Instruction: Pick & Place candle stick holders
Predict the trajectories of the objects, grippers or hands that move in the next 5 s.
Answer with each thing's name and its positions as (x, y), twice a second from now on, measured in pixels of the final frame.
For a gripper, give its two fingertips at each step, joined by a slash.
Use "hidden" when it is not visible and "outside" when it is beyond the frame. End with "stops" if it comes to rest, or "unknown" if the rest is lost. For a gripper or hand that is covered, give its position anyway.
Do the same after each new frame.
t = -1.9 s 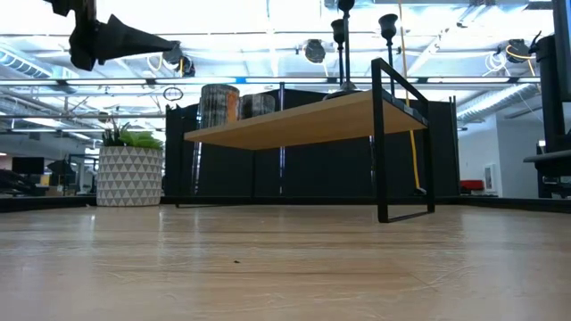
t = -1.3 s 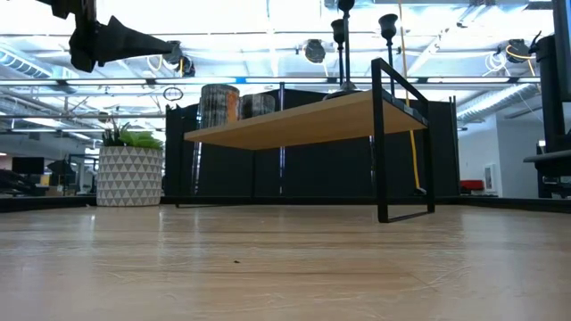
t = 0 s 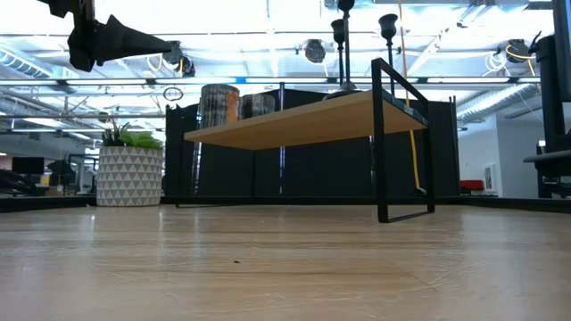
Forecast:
robot's left gripper: (175, 46)/outside (175, 46)/outside (175, 46)/outside (175, 46)/outside (175, 46)/outside (176, 45)/outside (191, 46)/outside (193, 16)/outside outside outside outside

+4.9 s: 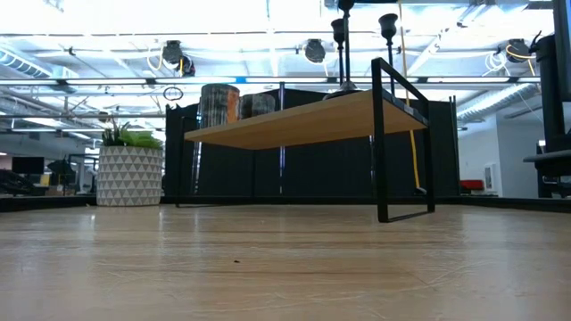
gray streaked cylindrical candle holder: hidden hidden hidden hidden hidden hidden (271, 42) (275, 70) (277, 93) (274, 98) (273, 98)
robot's left gripper: outside outside outside outside outside outside (268, 52)/(305, 36) (263, 77)/(297, 67) (270, 99)/(304, 92) (265, 106)/(301, 101) (265, 104)/(302, 99)

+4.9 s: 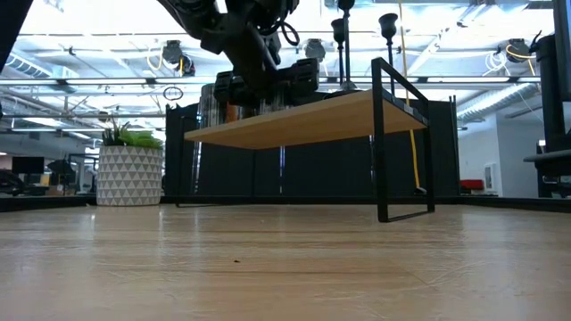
robot's left gripper: (266, 106)/(302, 101) (265, 86)/(301, 79) (256, 50)/(291, 45) (265, 46)/(285, 36) (289, 78)/(297, 75) (298, 92)/(305, 90) (287, 95)/(294, 94) (289, 89)/(296, 87) (263, 6)/outside outside outside

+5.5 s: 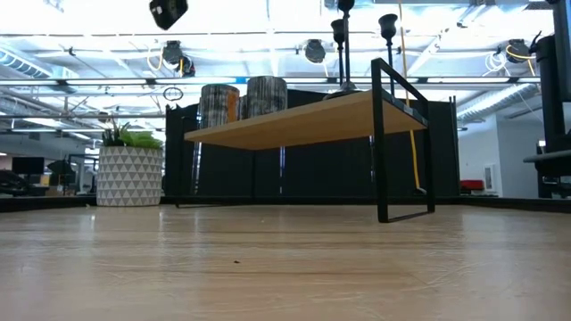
robot's left gripper: outside (160, 11)/(155, 1) (148, 23)/(141, 13) (160, 35)/(154, 26) (171, 53)/(166, 46) (168, 73)/(163, 66) (150, 75)/(143, 68) (146, 78)/(140, 72) stops
robot's right gripper: outside outside outside outside (504, 38)/(503, 40) (477, 76)/(476, 77) (477, 62)/(476, 63) (475, 66)/(474, 67) (472, 66)/(471, 67) (476, 76)/(476, 77) (476, 77)/(476, 78)

